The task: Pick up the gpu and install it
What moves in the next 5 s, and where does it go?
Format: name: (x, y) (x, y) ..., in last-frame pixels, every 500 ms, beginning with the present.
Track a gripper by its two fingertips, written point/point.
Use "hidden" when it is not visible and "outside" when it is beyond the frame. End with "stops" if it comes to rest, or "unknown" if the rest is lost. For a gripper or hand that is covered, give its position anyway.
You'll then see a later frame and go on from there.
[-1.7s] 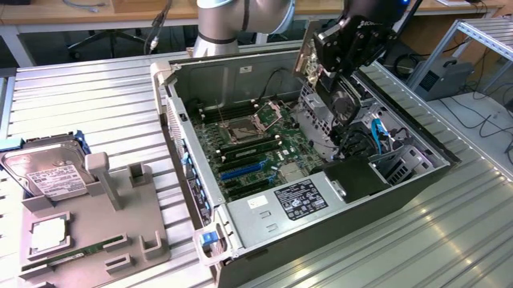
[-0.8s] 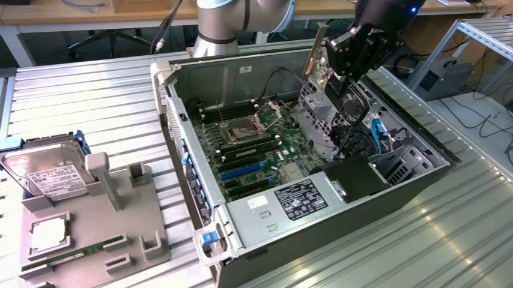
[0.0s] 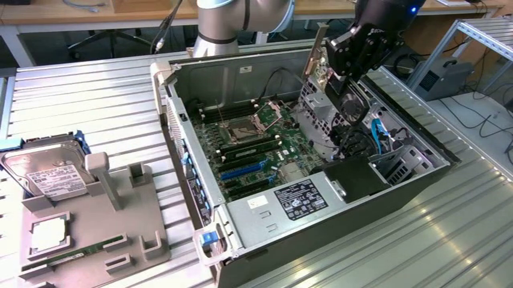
graphics card with metal bracket: (336, 85) (335, 85) (334, 85) (333, 86) (332, 87) (331, 88) (330, 89) stops

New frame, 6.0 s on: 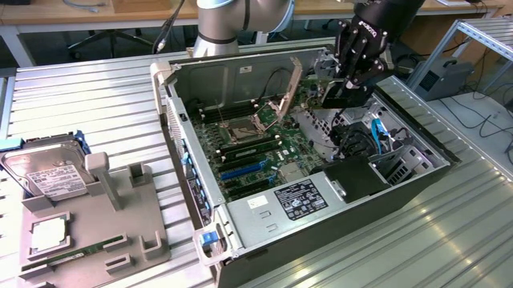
graphics card with metal bracket: (328, 93) (330, 95) (331, 96) (331, 96) (329, 96) (326, 95) (321, 95) stops
gripper: (340, 85)/(344, 93) (339, 86)/(345, 93) (339, 86)/(346, 93) (338, 86)/(345, 93) (337, 86)/(343, 93) (334, 85)/(339, 92) (329, 85)/(334, 93) stops

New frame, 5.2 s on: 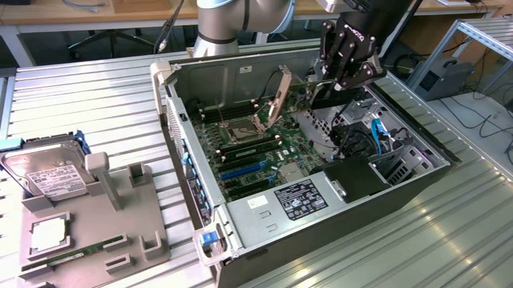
graphics card with metal bracket: (317, 94) (316, 94) (315, 94) (315, 95) (312, 96) (311, 97) (309, 99) (309, 99) (308, 100) (307, 101) (301, 102)
gripper: (326, 86)/(331, 93) (325, 86)/(330, 94) (325, 86)/(330, 94) (324, 86)/(329, 94) (321, 87)/(326, 95) (320, 88)/(325, 96) (319, 90)/(324, 98) (319, 90)/(324, 98) (319, 91)/(324, 99) (318, 92)/(323, 100) (311, 93)/(316, 101)

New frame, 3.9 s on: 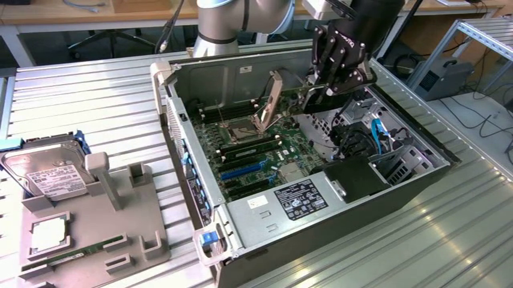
graphics card with metal bracket: (309, 99) (308, 101) (302, 102) (296, 104) (290, 107) (288, 110) (287, 113) (286, 117) (284, 117) stops
gripper: (319, 91)/(324, 98) (318, 92)/(323, 100) (313, 93)/(318, 101) (306, 95)/(310, 103) (300, 99)/(305, 106) (299, 101)/(303, 109) (297, 107)/(301, 114) (296, 108)/(301, 115) (294, 109)/(299, 117) stops

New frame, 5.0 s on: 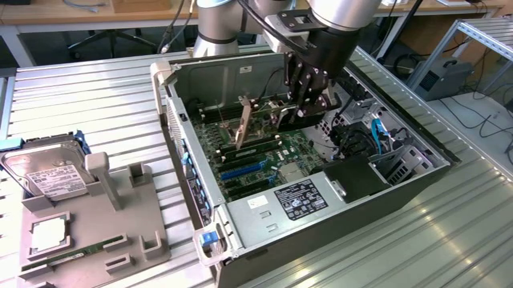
graphics card with metal bracket: (282, 118) (278, 122) (272, 128) (267, 134) (255, 148) (252, 152) (252, 154) stops
gripper: (291, 110)/(296, 118) (287, 114)/(291, 122) (284, 117)/(288, 125) (273, 126)/(277, 134) (263, 139)/(266, 147) (262, 141)/(266, 149) (262, 143)/(265, 151) (262, 144)/(265, 152) stops

